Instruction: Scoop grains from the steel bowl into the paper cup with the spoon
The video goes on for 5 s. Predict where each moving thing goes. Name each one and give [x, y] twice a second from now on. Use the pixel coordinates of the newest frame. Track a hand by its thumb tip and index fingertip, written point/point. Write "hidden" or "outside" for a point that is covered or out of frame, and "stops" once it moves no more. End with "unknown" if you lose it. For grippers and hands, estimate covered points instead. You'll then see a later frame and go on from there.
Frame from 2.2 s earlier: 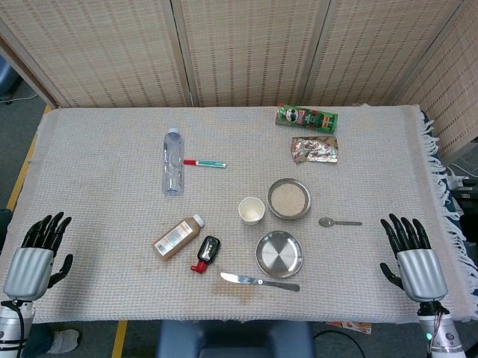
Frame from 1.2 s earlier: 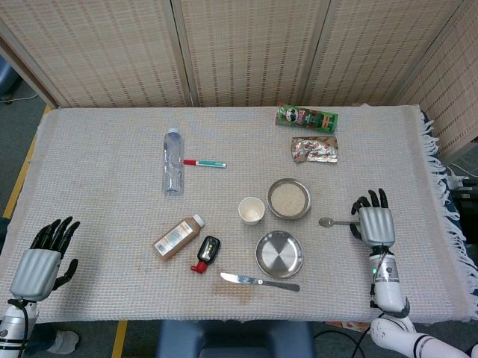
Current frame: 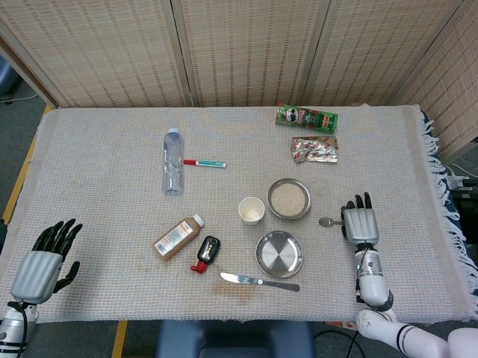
small metal spoon: [340, 222] [340, 222] [339, 223] [340, 224] [340, 225] [339, 225] [337, 224] [337, 222] [338, 220] [340, 212] [342, 200]
right robot hand: [345, 222]/[344, 216] [348, 222]/[346, 215] [348, 223]/[345, 216] [347, 223]/[344, 217] [347, 224]/[344, 218] [347, 224]/[344, 219] [346, 222]/[343, 218] [346, 221]/[343, 217] [348, 219]/[344, 215] [350, 211]/[346, 208] [353, 199]/[349, 195]

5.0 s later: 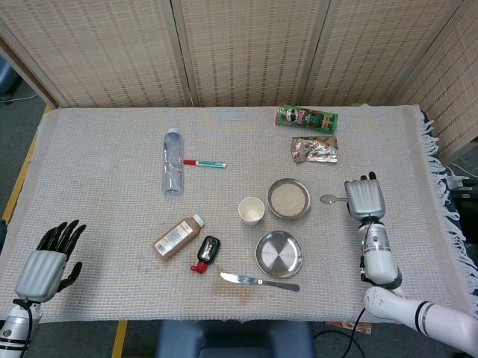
small metal spoon: [342, 200] [317, 184] [305, 191] [298, 194] [296, 198] [296, 200] [297, 199] [293, 198] [282, 198] [272, 199] [266, 200]
right robot hand: [353, 199]/[349, 195] [321, 183]/[316, 181] [307, 189]/[301, 186] [302, 192]/[296, 190] [302, 195]/[296, 194] [304, 197]/[298, 196] [308, 195]/[301, 194] [305, 194]/[298, 193] [293, 195]/[286, 193] [280, 195]/[274, 194] [273, 197]/[265, 197]

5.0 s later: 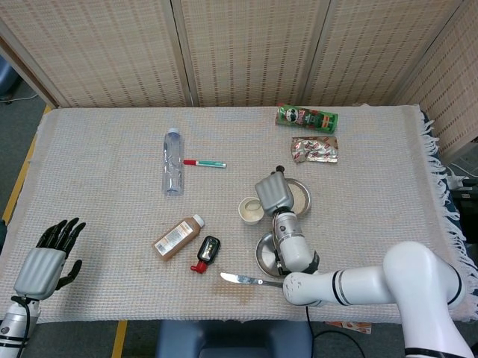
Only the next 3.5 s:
small metal spoon: [266, 200] [266, 197] [260, 197] [260, 195] [265, 196] [282, 208] [299, 231] [289, 247]
right robot hand: [273, 198]/[265, 198] [272, 195]/[265, 194] [270, 194]/[263, 192] [266, 192]/[261, 189] [272, 193]/[267, 191] [288, 204]/[280, 202] [301, 228]/[293, 224] [288, 246]/[279, 241]

